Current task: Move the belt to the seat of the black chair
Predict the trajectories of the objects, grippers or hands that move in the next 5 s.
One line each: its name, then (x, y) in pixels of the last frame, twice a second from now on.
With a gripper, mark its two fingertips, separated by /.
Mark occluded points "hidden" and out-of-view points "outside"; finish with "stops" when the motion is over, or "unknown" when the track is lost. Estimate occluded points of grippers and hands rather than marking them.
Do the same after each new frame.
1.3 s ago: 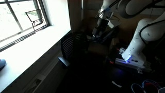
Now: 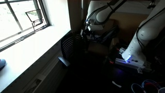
dark belt: (75, 43) (75, 43) (75, 43) (75, 43) (75, 43) (75, 43) (75, 43) (75, 43) (75, 43) (72, 31) (69, 19)
black robot gripper: (84, 39)/(89, 40) (81, 40)/(87, 41) (79, 42)/(85, 43) (77, 43)/(83, 44) (75, 42)/(80, 43) (73, 41)/(78, 42) (73, 41)/(78, 43) (75, 42)/(76, 42) (76, 40)/(77, 40) outside outside

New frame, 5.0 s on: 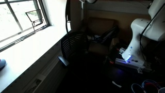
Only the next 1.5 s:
dark belt: (69, 19) (73, 20) (77, 32) (82, 47)

